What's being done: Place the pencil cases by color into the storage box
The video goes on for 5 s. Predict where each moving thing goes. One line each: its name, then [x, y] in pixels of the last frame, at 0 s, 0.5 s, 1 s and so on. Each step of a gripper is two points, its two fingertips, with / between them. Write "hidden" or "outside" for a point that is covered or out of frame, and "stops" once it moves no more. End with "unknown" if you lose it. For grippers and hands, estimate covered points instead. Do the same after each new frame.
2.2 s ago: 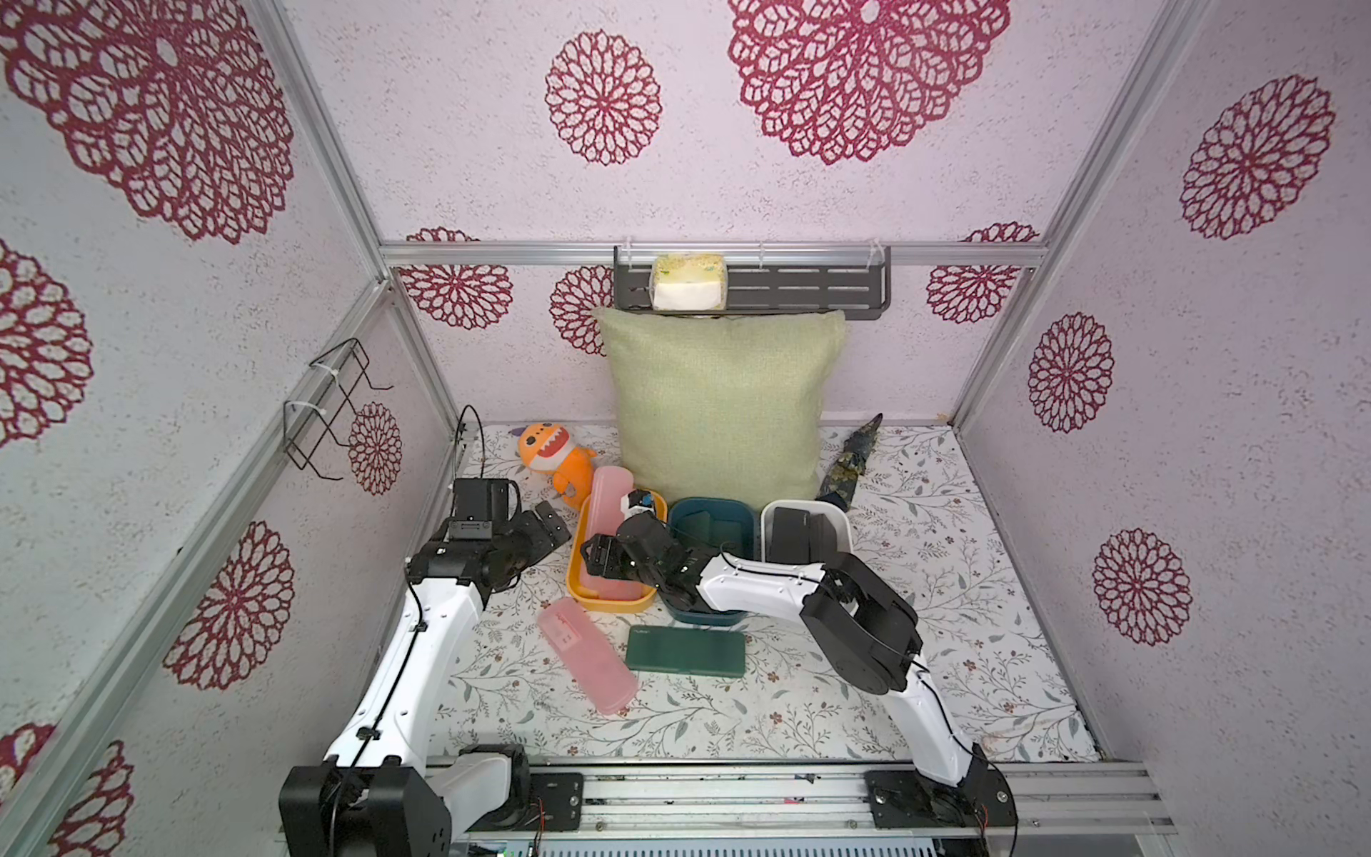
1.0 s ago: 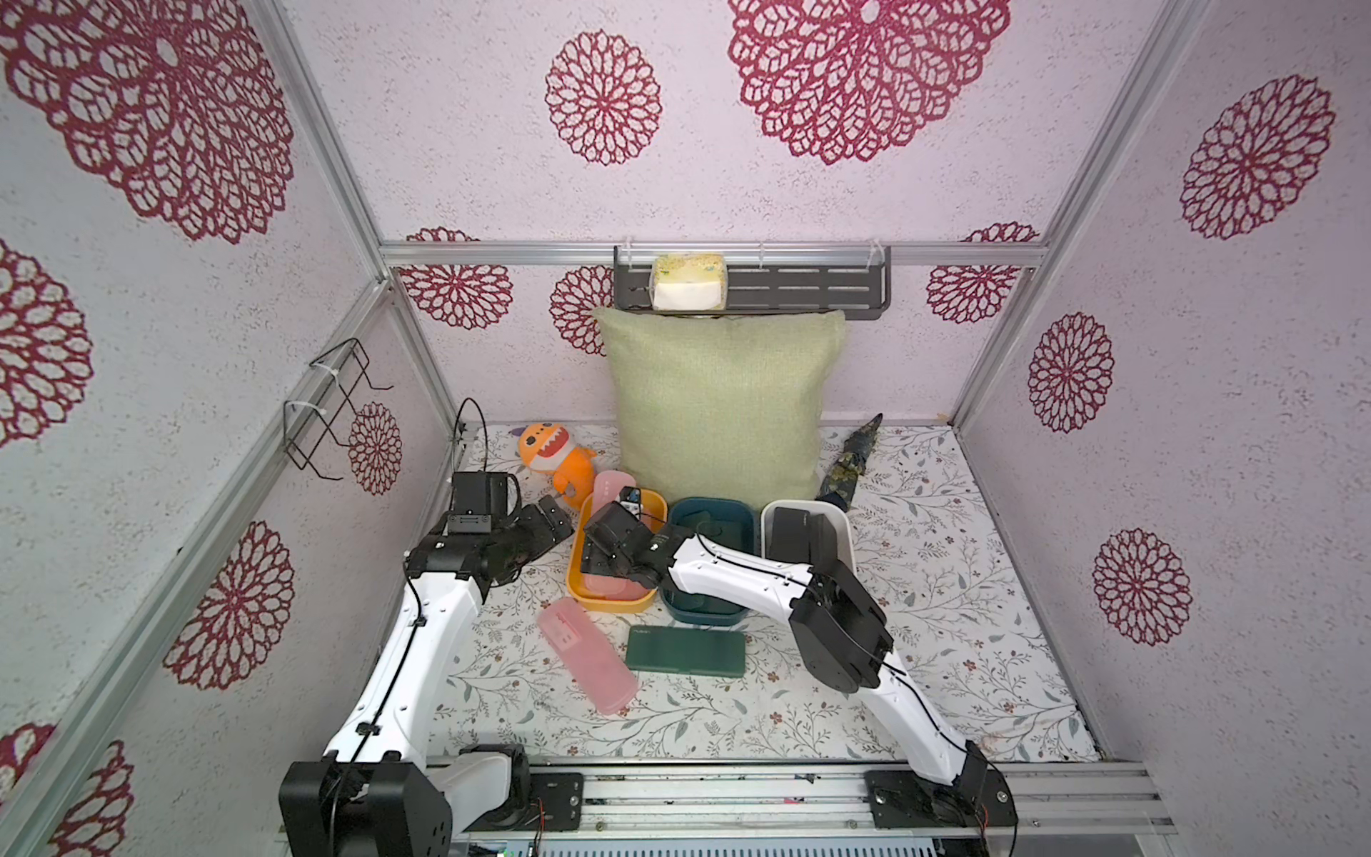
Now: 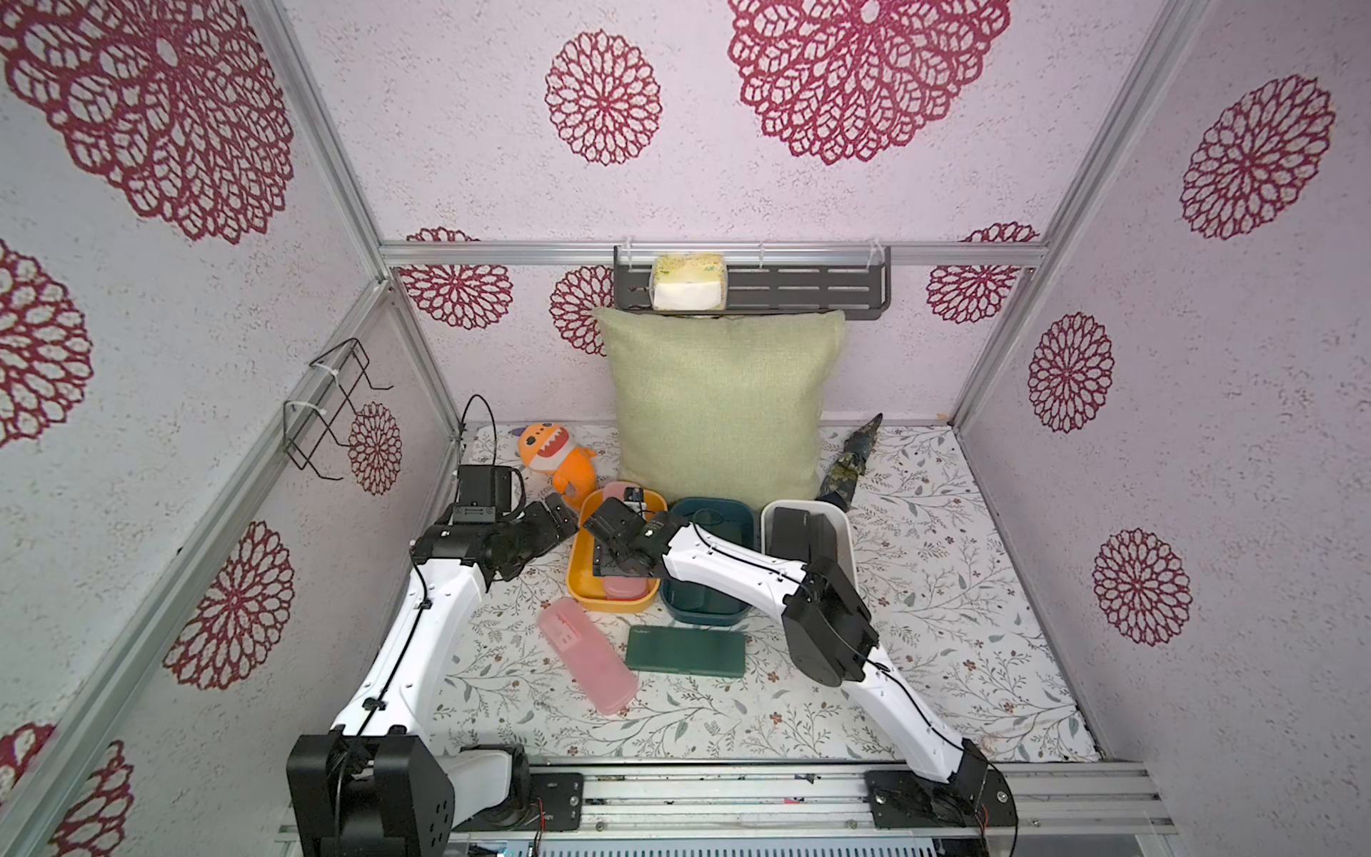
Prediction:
robot's left gripper: [532, 550]/[574, 517] [534, 552]/[576, 520] [536, 552]/[578, 520] [535, 553]/[577, 521] [527, 555]/[570, 521] [529, 586]/[574, 549] [542, 643]/[585, 599] [546, 650]/[585, 604] [530, 639]/[568, 593] stops
robot's right gripper: [604, 556]/[642, 558] [603, 556]/[641, 557] [597, 555]/[640, 557] [592, 552]/[641, 555] [596, 553]/[645, 553] [602, 543]/[652, 538] [650, 509]/[698, 501] [642, 499]/[682, 489] [606, 473]/[606, 473] [618, 476]/[618, 476] [617, 476]/[617, 476]

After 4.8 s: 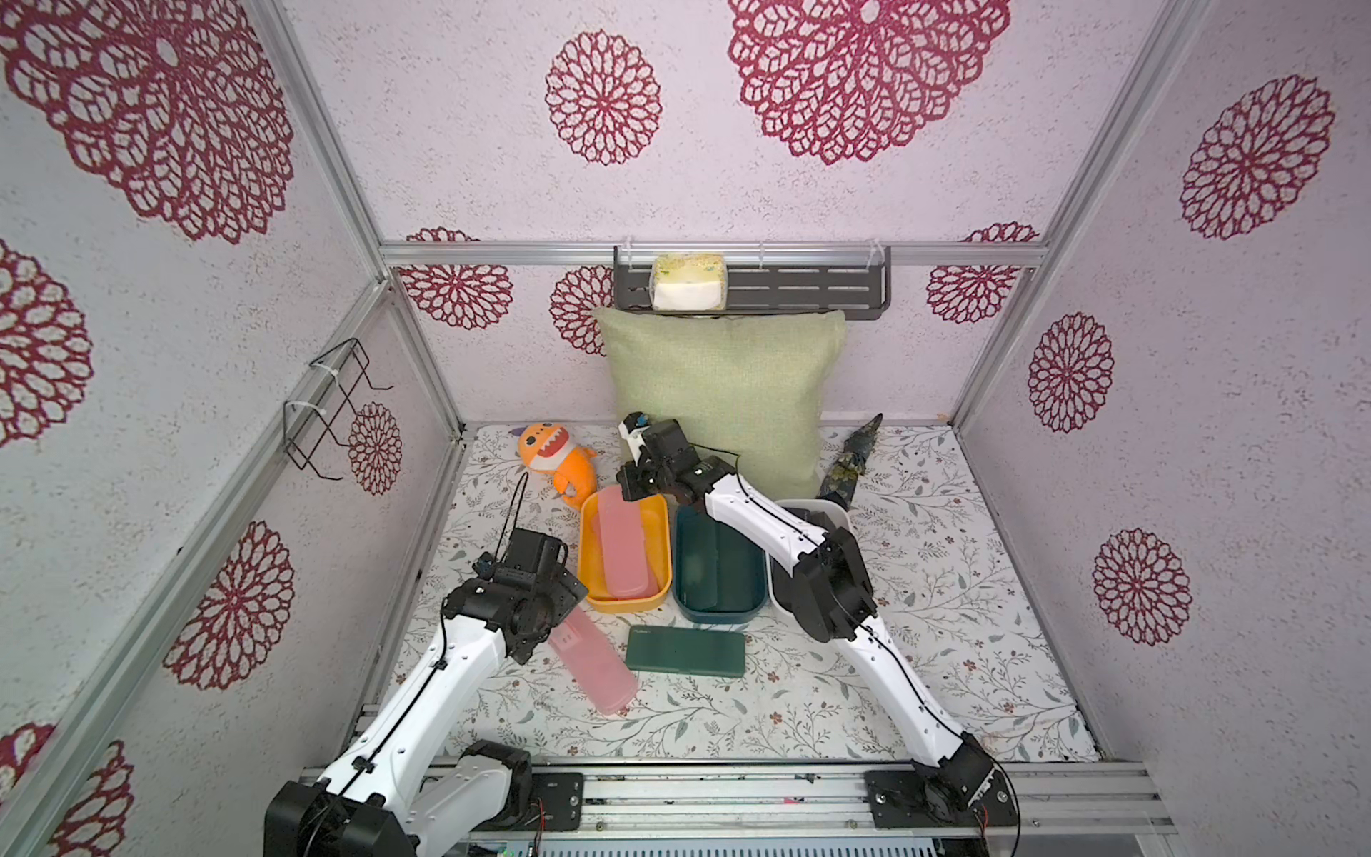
pink pencil case with label: [587, 653] [587, 653] [587, 653] [587, 653] [587, 653] [587, 653] [589, 655] [590, 657] [585, 666] [584, 629] [583, 592]
robot's left gripper: [531, 636]/[570, 591] [530, 635]/[569, 590] [531, 638]/[571, 593] [547, 675]/[586, 628] [559, 676]/[598, 631] [567, 677]/[606, 634] [573, 681]/[612, 640] [574, 688]/[613, 645] [568, 694]/[601, 656] [534, 685]/[572, 648] [542, 607]/[591, 592]
robot's right gripper: [618, 475]/[618, 475] [617, 478]/[618, 478] [620, 491]/[620, 491] [646, 481]/[646, 481] [668, 514]/[682, 505] [674, 509]/[690, 500] stops

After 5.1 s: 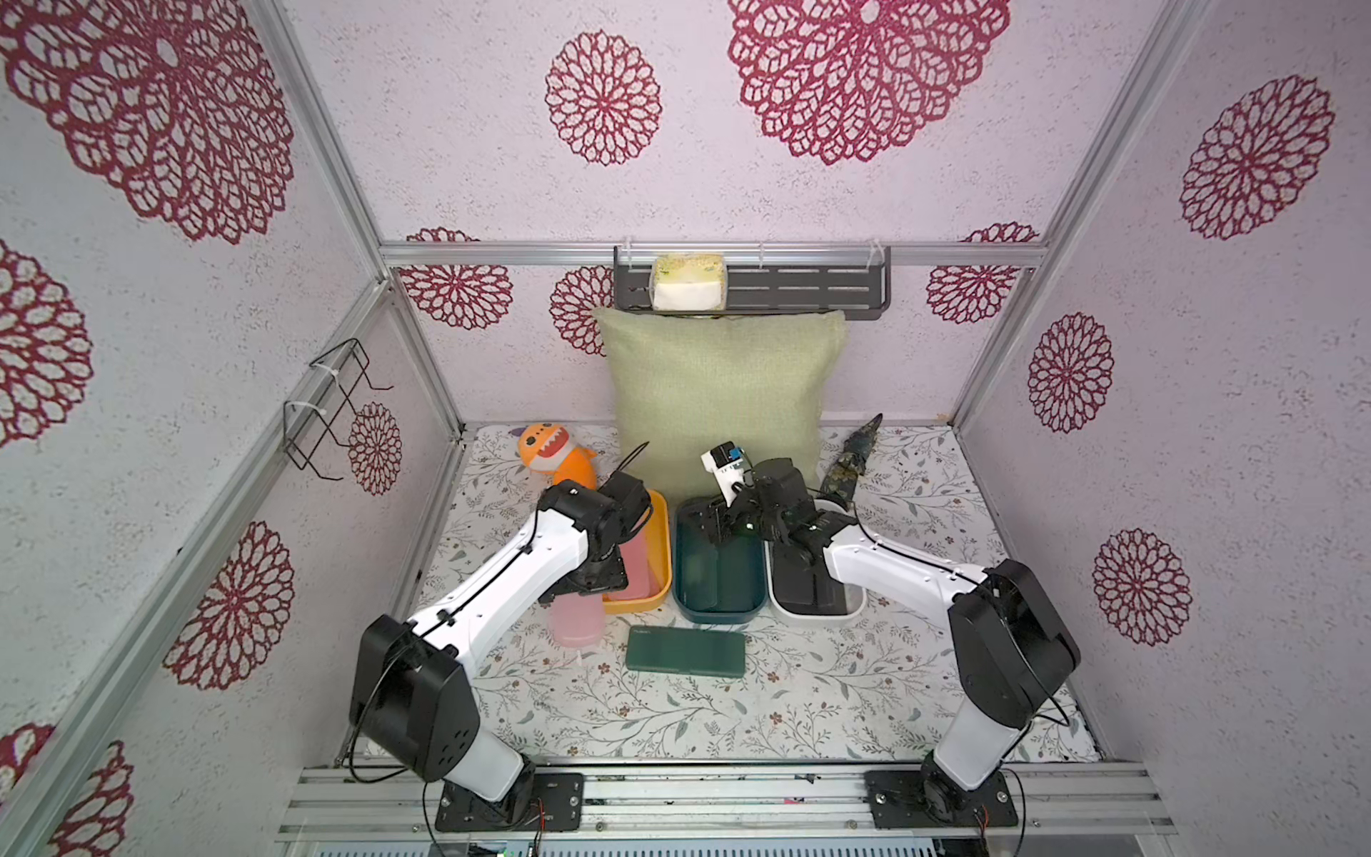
pink pencil case with label: [583, 585] [618, 549] [629, 543] stops
robot's left gripper: [551, 593]/[600, 584] [595, 545]/[640, 546] [606, 551]/[649, 550] [612, 550]/[653, 549] [611, 556]/[659, 554] [611, 552]/[660, 550] [599, 513]/[654, 505] [573, 518]/[628, 500] [571, 526]/[622, 506] stops
robot's right gripper: [682, 512]/[697, 505] [709, 508]/[724, 501] [720, 514]/[735, 508] [724, 514]/[739, 508] [724, 514]/[739, 508] [723, 514]/[739, 508] [725, 529]/[747, 517] [695, 618]/[708, 582] [677, 670]/[679, 618] [660, 683]/[659, 630] [655, 679]/[658, 624]

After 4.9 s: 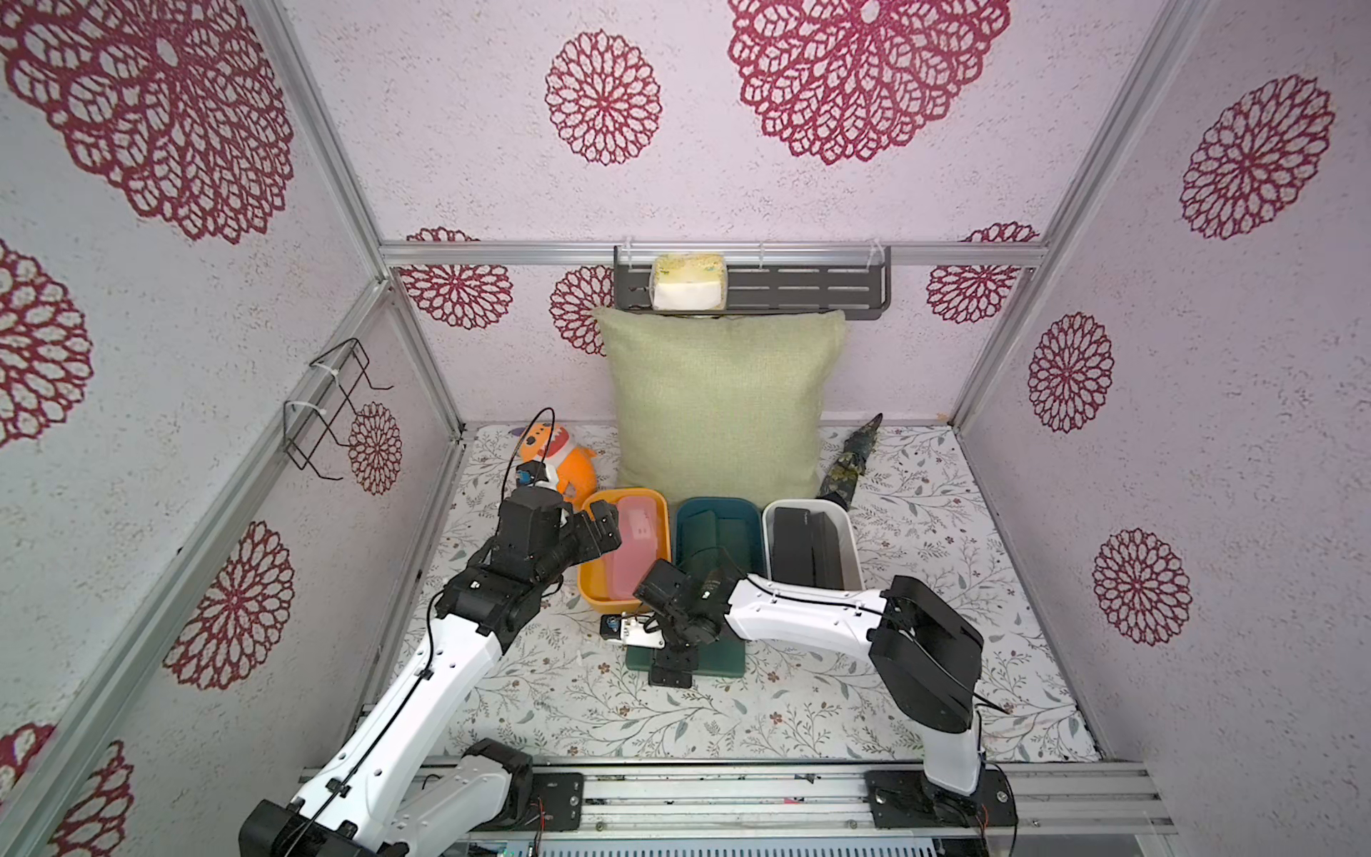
dark green pencil case: [685, 651] [685, 651] [686, 653] [687, 655] [688, 657] [688, 661] [689, 659] [698, 625] [707, 590] [715, 569] [722, 553]
robot's left gripper: [563, 528]/[613, 509] [559, 530]/[609, 511] [557, 530]/[607, 511] [555, 530]/[605, 511] [555, 531]/[605, 512] [554, 535]/[603, 516] [548, 539]/[598, 519] [549, 546]/[599, 526] [548, 553]/[598, 531] [560, 554]/[608, 531] [569, 551]/[616, 529]
robot's right gripper: [654, 679]/[657, 623] [656, 679]/[660, 623] [655, 679]/[659, 625] [656, 677]/[659, 625] [664, 686]/[666, 638] [665, 685]/[666, 646] [662, 685]/[671, 647] [635, 654]/[657, 621] [668, 587]/[700, 570] [689, 528]/[722, 519] [693, 528]/[726, 524]

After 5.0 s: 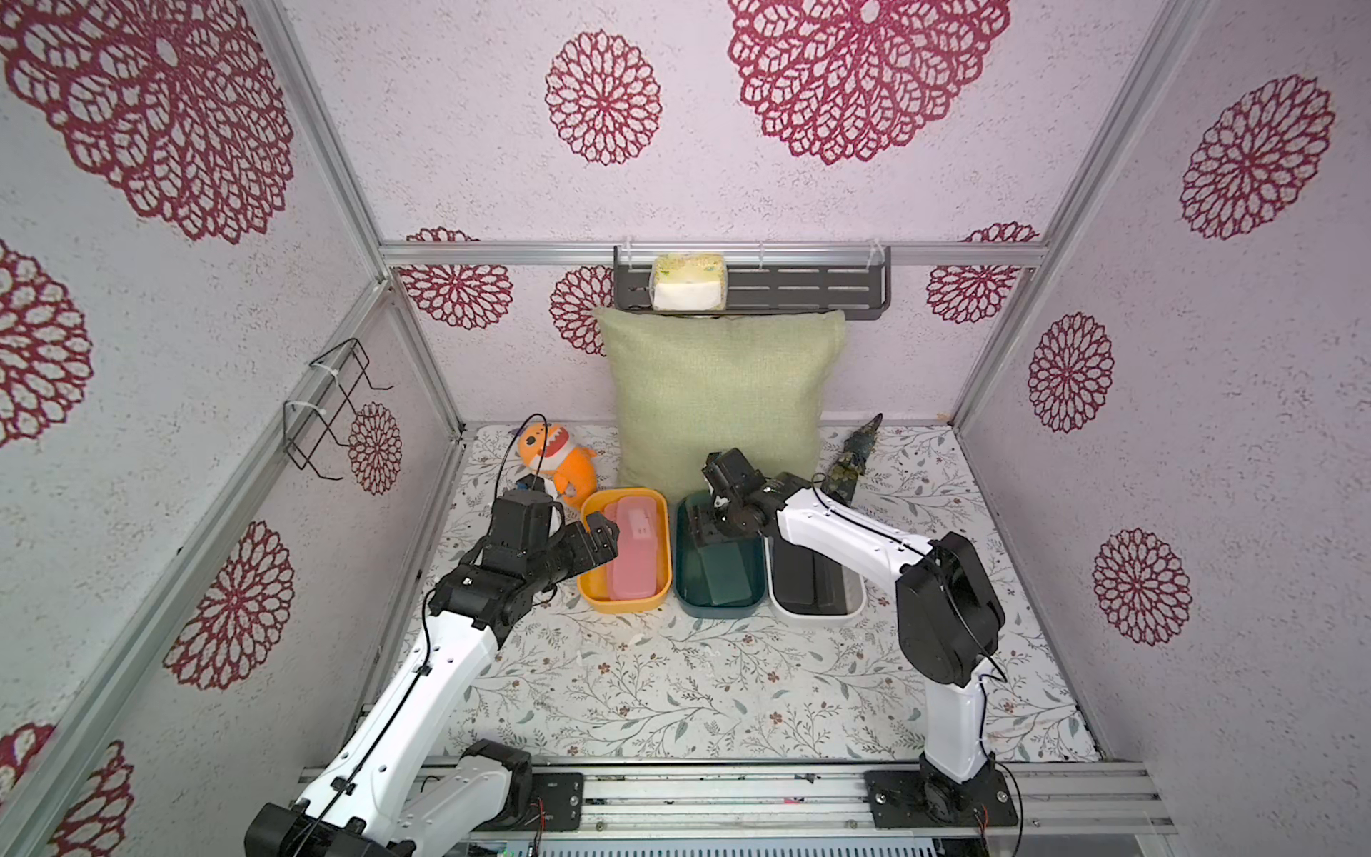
robot's left gripper: [569, 551]/[616, 529] [577, 553]/[622, 531] [577, 553]/[623, 531] [577, 553]/[623, 531] [578, 549]/[623, 527] [576, 549]/[622, 527] [513, 537]/[564, 510] [437, 582]/[495, 549] [446, 583]/[499, 558] [468, 520]/[519, 506] [473, 527]/[524, 514]
robot's right gripper: [693, 528]/[726, 524] [710, 536]/[744, 535] [712, 535]/[746, 534] [715, 534]/[749, 533] [709, 533]/[757, 531] [708, 521]/[756, 518] [753, 504]/[805, 491] [863, 556]/[921, 552] [872, 559]/[928, 559] [876, 535]/[930, 535] [874, 537]/[927, 536]

